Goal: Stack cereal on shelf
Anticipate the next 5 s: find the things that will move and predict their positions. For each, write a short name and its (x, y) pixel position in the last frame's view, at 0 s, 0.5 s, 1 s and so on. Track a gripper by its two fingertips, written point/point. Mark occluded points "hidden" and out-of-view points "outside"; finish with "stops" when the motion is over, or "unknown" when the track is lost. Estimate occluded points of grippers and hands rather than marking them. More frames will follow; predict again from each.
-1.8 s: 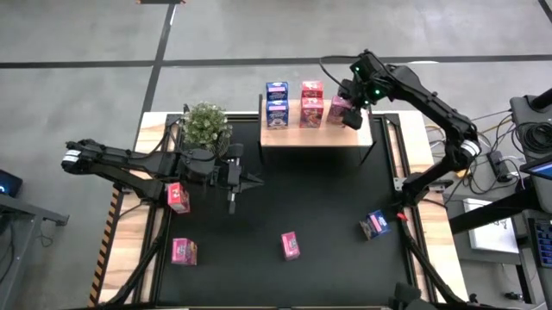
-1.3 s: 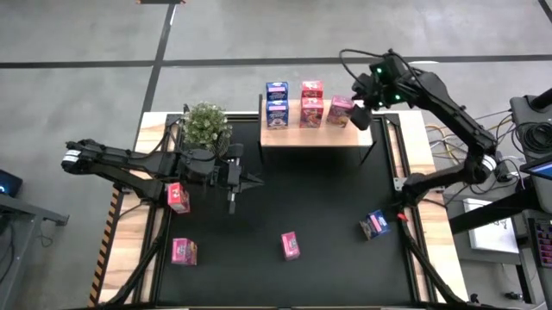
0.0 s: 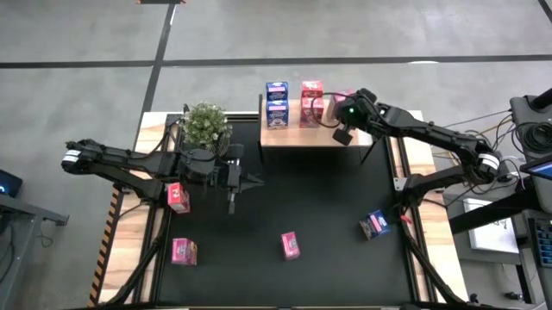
left gripper: (263, 183)/(263, 184) (263, 183)/(263, 184) (263, 183)/(263, 184) (263, 183)/(263, 184) (263, 183)/(263, 184) (264, 185)/(264, 187) (262, 192)/(262, 195) (258, 211)/(258, 214) (252, 242)/(251, 245) (248, 262)/(248, 264) (248, 265)/(248, 267)
right gripper: (344, 114)/(342, 116) (344, 111)/(342, 113) (343, 108)/(342, 110) (344, 107)/(342, 109) (342, 111)/(341, 114) (336, 144)/(335, 149) (327, 197)/(329, 205) (315, 227)/(321, 241) (301, 241)/(309, 257) (289, 242)/(297, 262) (283, 238)/(291, 259)

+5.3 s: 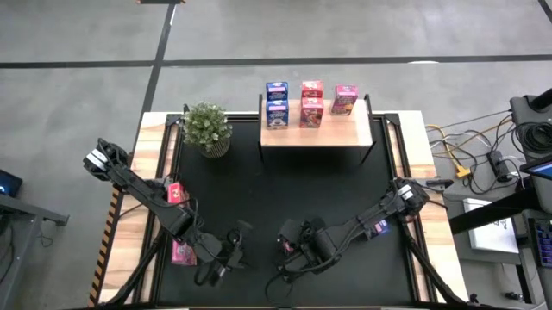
pink cereal box: (291, 245) (291, 245) (291, 245) (291, 245) (291, 245) (291, 245) (291, 245) (291, 245) (290, 246) (289, 244) (293, 227)
right gripper: (283, 236)/(291, 257) (284, 235)/(292, 257) (285, 235)/(292, 257) (285, 235)/(292, 257) (285, 235)/(292, 257) (287, 236)/(292, 256) (287, 236)/(292, 256) (287, 236)/(292, 256) (287, 237)/(292, 256) (286, 235)/(291, 255) (290, 217)/(295, 237)

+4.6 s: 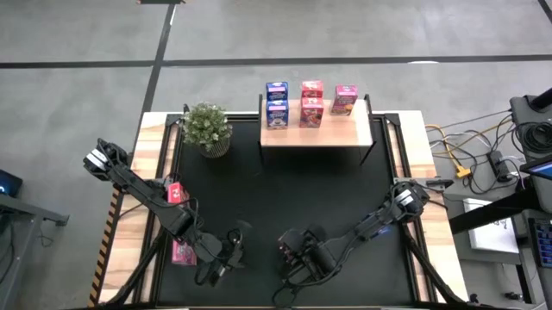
pink cereal box: (289, 244) (294, 223) (313, 177) (333, 137) (340, 122) (342, 116) stops
left gripper: (245, 265)/(244, 267) (251, 265)/(250, 267) (250, 255)/(250, 257) (253, 240)/(252, 242) (255, 234)/(254, 236) stops
right gripper: (285, 234)/(291, 254) (292, 213)/(296, 232) (313, 167)/(313, 185) (336, 127)/(332, 143) (343, 111)/(340, 127) (344, 106)/(342, 121) (344, 105)/(341, 122) (347, 98)/(343, 115) (345, 105)/(341, 120) (344, 115)/(341, 125) (346, 118)/(344, 125)

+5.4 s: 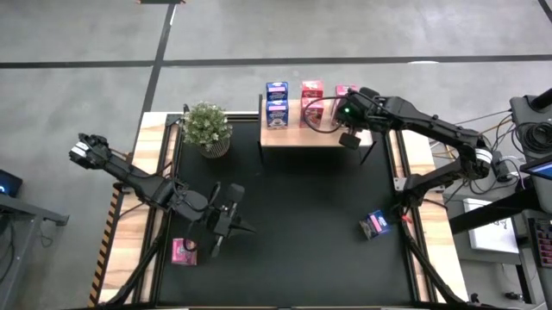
left gripper: (257, 231)/(256, 232) (257, 231)/(256, 232) (257, 231)/(256, 232) (257, 231)/(256, 232) (256, 227)/(255, 229) (251, 208)/(250, 210) (233, 178)/(231, 183) (206, 178)/(199, 190) (187, 183)/(176, 200) (181, 186)/(171, 201) (180, 189)/(171, 201)
right gripper: (348, 121)/(346, 124) (347, 119)/(345, 122) (345, 117)/(344, 120) (345, 116)/(343, 120) (342, 118)/(341, 121) (333, 128)/(332, 131) (319, 154)/(319, 157) (319, 174)/(319, 177) (320, 180)/(320, 182) stops

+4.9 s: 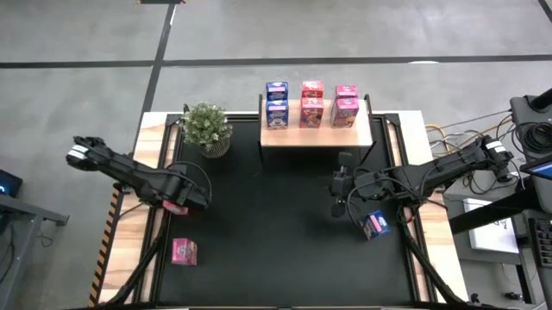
red cereal box: (176, 200) (176, 201) (175, 201) (175, 201) (175, 201) (175, 201) (175, 201) (175, 201) (175, 201) (176, 202) (187, 204)
left gripper: (179, 189)/(170, 201) (181, 191)/(174, 201) (183, 190)/(177, 198) (190, 187)/(186, 193) (205, 184)/(202, 191) (219, 187)/(214, 197) (224, 189)/(217, 203) (198, 189)/(188, 205) (183, 189)/(172, 206) (179, 189)/(170, 204) (190, 186)/(182, 201)

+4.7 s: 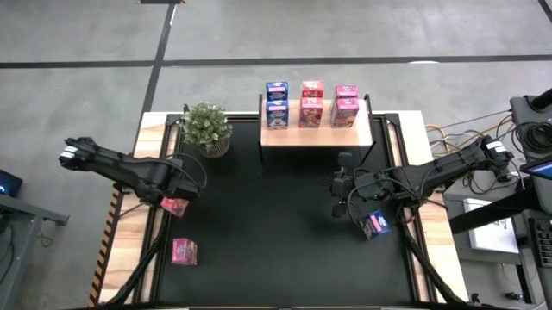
red cereal box: (176, 202) (197, 206) (205, 208) (205, 208) (225, 209) (263, 209) (269, 208) (269, 207) (268, 206) (261, 199) (251, 190)
left gripper: (179, 189)/(171, 203) (199, 184)/(192, 198) (212, 188)/(206, 206) (216, 194)/(209, 216) (234, 197)/(226, 220) (269, 197)/(260, 220) (273, 196)/(264, 218) (269, 194)/(259, 215) (264, 191)/(253, 212) (260, 191)/(251, 210) (256, 193)/(250, 208)
right gripper: (318, 181)/(318, 183) (318, 181)/(318, 183) (318, 181)/(318, 183) (318, 181)/(318, 183) (318, 181)/(318, 183) (318, 181)/(318, 183) (317, 193)/(317, 195) (309, 200)/(309, 203) (299, 205)/(299, 208) (294, 205)/(295, 209) (290, 204)/(291, 208)

